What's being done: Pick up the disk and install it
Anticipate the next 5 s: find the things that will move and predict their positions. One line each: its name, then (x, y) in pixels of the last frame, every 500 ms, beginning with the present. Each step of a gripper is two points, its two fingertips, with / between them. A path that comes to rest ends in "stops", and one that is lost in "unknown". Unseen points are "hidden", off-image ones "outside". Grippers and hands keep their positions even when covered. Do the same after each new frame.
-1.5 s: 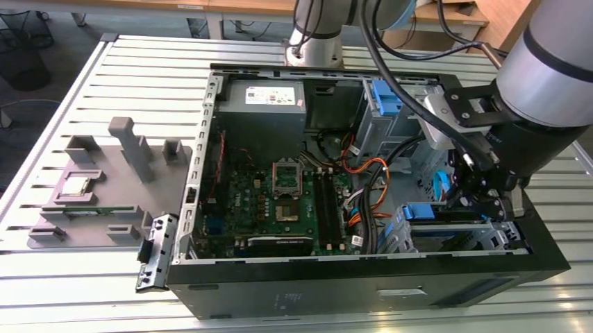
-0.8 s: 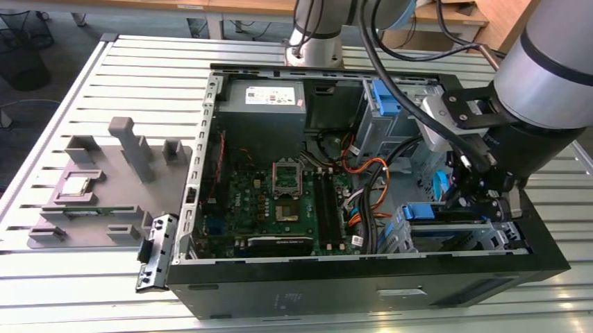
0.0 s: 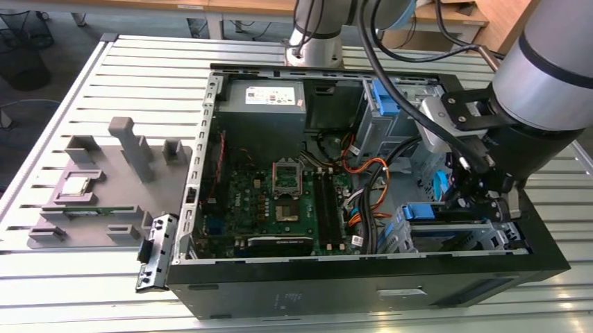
gripper: (456, 200)/(458, 205) (456, 201)/(458, 205) (455, 201)/(457, 205) (455, 201)/(457, 206) (455, 201)/(457, 206) (455, 201)/(457, 206) (454, 199)/(458, 208) (455, 197)/(459, 207) (459, 193)/(463, 203) (462, 189)/(467, 199) (462, 189)/(467, 199)

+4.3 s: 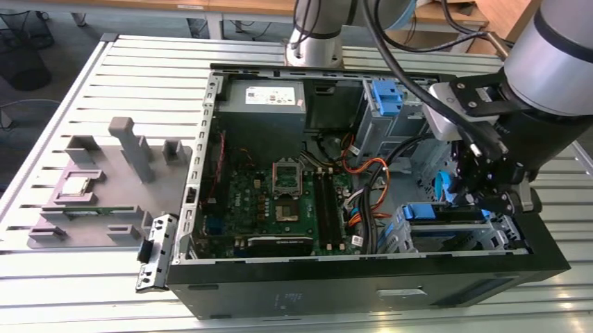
gripper: (461, 191)/(465, 201) (462, 189)/(467, 199) (459, 189)/(464, 199) (448, 190)/(453, 200) (448, 190)/(453, 200) (451, 190)/(455, 200) (458, 190)/(462, 200) (464, 190)/(469, 200) (470, 190)/(475, 200) stops

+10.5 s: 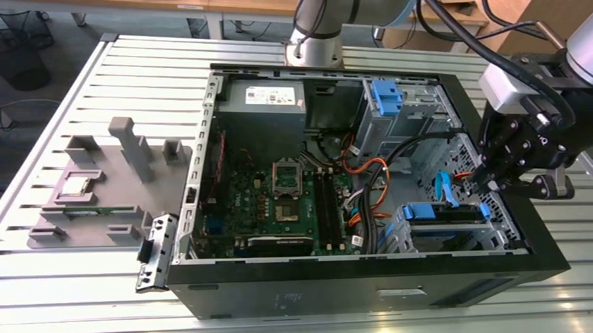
gripper: (479, 180)/(483, 189) (477, 175)/(481, 184) (475, 169)/(479, 178) (476, 168)/(480, 176) (478, 168)/(482, 176) (479, 168)/(484, 177) (479, 166)/(484, 175) (481, 166)/(485, 175) (485, 166)/(490, 174) (488, 165)/(493, 174) (489, 163)/(494, 172)

